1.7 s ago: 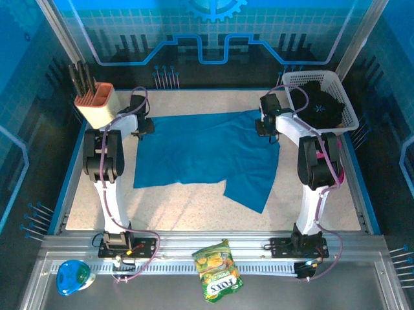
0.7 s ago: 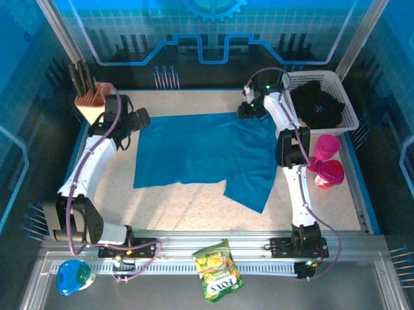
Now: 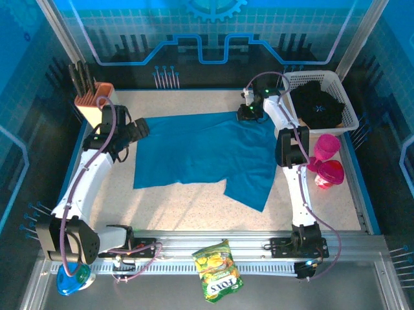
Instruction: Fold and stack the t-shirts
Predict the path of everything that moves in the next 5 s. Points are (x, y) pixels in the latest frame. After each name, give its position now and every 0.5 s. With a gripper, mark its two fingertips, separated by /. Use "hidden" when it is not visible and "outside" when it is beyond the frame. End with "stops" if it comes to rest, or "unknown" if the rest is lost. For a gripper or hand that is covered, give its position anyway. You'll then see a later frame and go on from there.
robot's left gripper: (121, 135)/(142, 127) (123, 135)/(144, 127) (124, 137)/(145, 129) (124, 138)/(145, 130) (125, 139)/(146, 132) (126, 139)/(147, 131) (126, 142)/(147, 134) (122, 154)/(141, 144) (125, 193)/(135, 183) (131, 193)/(139, 185) (135, 185)/(138, 183)
robot's right gripper: (238, 119)/(243, 119) (242, 118)/(242, 118) (235, 133)/(239, 133) (238, 123)/(244, 123) (239, 123)/(239, 123) (245, 136)/(246, 136) (249, 144)/(250, 144) (251, 146)/(251, 147) (257, 135)/(260, 135) (264, 138)/(267, 139) (264, 139)/(267, 139)

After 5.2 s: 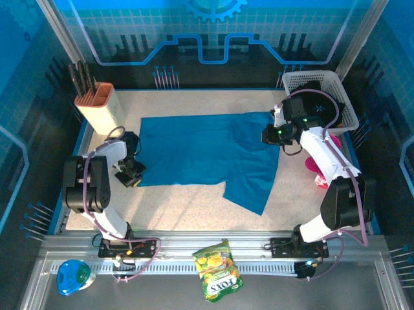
teal t-shirt: (212, 155) (213, 155) (213, 154) (213, 154) (213, 154) (213, 155) (212, 159) (213, 165) (211, 160) (210, 155) (210, 154)
robot's left gripper: (136, 184)/(136, 184) (136, 170)/(137, 170) (137, 174)/(137, 174) (137, 174)/(137, 174) (137, 174)/(137, 174) (136, 174)/(136, 174) (134, 184)/(134, 184) (130, 187)/(130, 187) (131, 177)/(131, 177) (133, 165)/(133, 165) (130, 166)/(138, 161)
robot's right gripper: (264, 138)/(267, 139) (265, 128)/(275, 126) (256, 181)/(261, 165) (266, 219)/(262, 207) (262, 218)/(259, 209) (256, 205)/(256, 204) (267, 200)/(266, 200) (274, 197)/(274, 196) (265, 163)/(265, 163) (264, 147)/(264, 146) (260, 143)/(260, 142)

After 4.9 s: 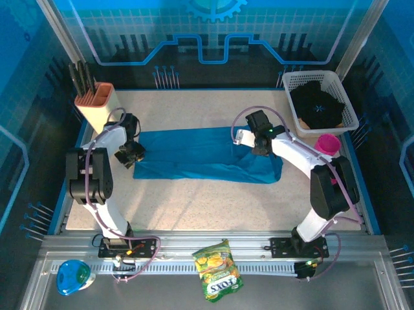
robot's left gripper: (131, 166)/(137, 161) (126, 168)/(140, 158) (123, 165)/(139, 154) (121, 170)/(138, 158) (118, 166)/(134, 153) (115, 168)/(132, 155) (121, 170)/(136, 160) (143, 138)/(155, 134) (149, 147)/(159, 144) (146, 164)/(157, 161) (157, 193)/(169, 189)
robot's right gripper: (260, 143)/(260, 143) (257, 139)/(258, 139) (256, 138)/(256, 137) (256, 134)/(260, 131) (250, 140)/(255, 140) (240, 151)/(240, 151) (232, 140)/(233, 140) (250, 146)/(250, 147) (263, 167)/(264, 167) (255, 146)/(256, 146) (242, 124)/(242, 124)

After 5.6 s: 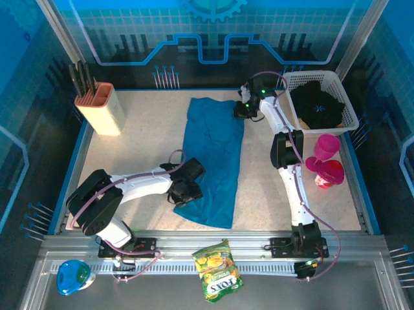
robot's left gripper: (185, 202)/(197, 198) (194, 187)/(209, 181) (175, 196)/(189, 191) (177, 203)/(189, 199) (177, 203)/(190, 199) (185, 157)/(209, 157) (180, 140)/(199, 165) (190, 182)/(188, 209) (192, 208)/(184, 228) (194, 207)/(188, 225) (193, 211)/(189, 221)
robot's right gripper: (234, 116)/(236, 117) (241, 106)/(243, 106) (242, 144)/(243, 144) (234, 145)/(234, 145) (231, 137)/(231, 137) (239, 107)/(244, 105) (256, 158)/(272, 140) (247, 211)/(247, 188) (239, 220)/(237, 204) (240, 223)/(238, 211) (239, 221)/(237, 211)

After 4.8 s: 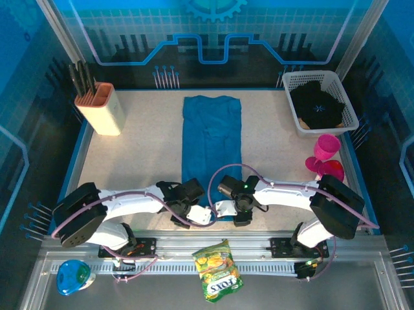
teal t-shirt: (212, 159) (212, 159) (212, 159) (214, 159) (215, 154) (215, 152) stops
robot's left gripper: (194, 208)/(189, 222) (192, 215)/(192, 215) (193, 206)/(193, 206) (193, 195)/(193, 195) (193, 169)/(193, 169) (196, 158)/(196, 158) (196, 144)/(196, 154) (187, 120)/(195, 140) (193, 162)/(190, 184) (192, 176)/(187, 196) (190, 186)/(187, 194)
robot's right gripper: (239, 222)/(237, 211) (238, 217)/(237, 213) (240, 214)/(240, 214) (245, 198)/(245, 198) (241, 165)/(241, 165) (239, 155)/(239, 155) (237, 148)/(241, 140) (243, 152)/(248, 139) (245, 191)/(245, 176) (244, 196)/(243, 184) (241, 189)/(241, 183)

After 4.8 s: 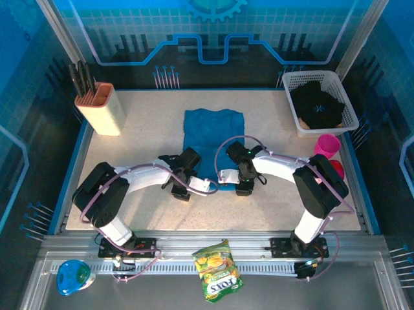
teal t-shirt: (213, 150) (212, 149) (216, 155) (217, 167) (217, 173) (216, 170) (215, 167) (215, 164) stops
robot's left gripper: (192, 181)/(187, 195) (192, 182)/(191, 182) (188, 179)/(188, 179) (186, 192)/(186, 192) (187, 185)/(187, 185) (191, 158)/(191, 158) (193, 147)/(193, 147) (194, 134)/(195, 146) (170, 102)/(184, 118) (148, 129)/(169, 132) (169, 164)/(188, 165)
robot's right gripper: (241, 193)/(241, 183) (240, 185)/(240, 185) (241, 187)/(241, 186) (247, 202)/(247, 201) (250, 198)/(250, 198) (250, 169)/(250, 169) (245, 157)/(246, 157) (244, 150)/(251, 141) (258, 129)/(274, 125) (254, 159)/(268, 161) (241, 166)/(254, 169)

